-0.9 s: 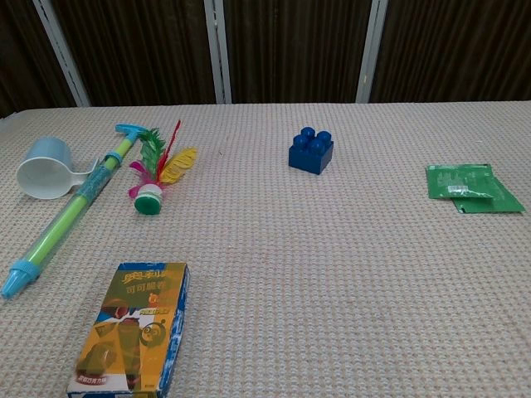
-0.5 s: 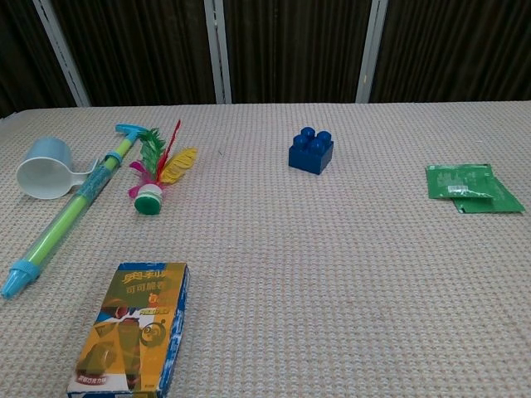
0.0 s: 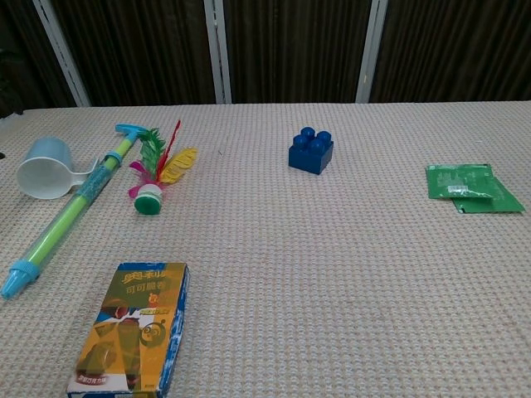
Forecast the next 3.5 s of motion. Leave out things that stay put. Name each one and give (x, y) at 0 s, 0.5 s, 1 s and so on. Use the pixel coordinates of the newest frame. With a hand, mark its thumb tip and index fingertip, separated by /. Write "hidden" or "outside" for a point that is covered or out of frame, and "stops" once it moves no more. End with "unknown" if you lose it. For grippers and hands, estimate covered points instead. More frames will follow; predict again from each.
colorful feather shuttlecock: (158, 172) (158, 172) (158, 172) (156, 173) (158, 166) (172, 152) (182, 157) (173, 155)
left robot hand: (3, 156)/(20, 113) (79, 161)/(96, 127) (129, 169)/(147, 140) (141, 172)/(158, 151) (145, 157)/(158, 143) (163, 134)/(174, 115) (167, 142)/(185, 89) (129, 141)/(159, 45)

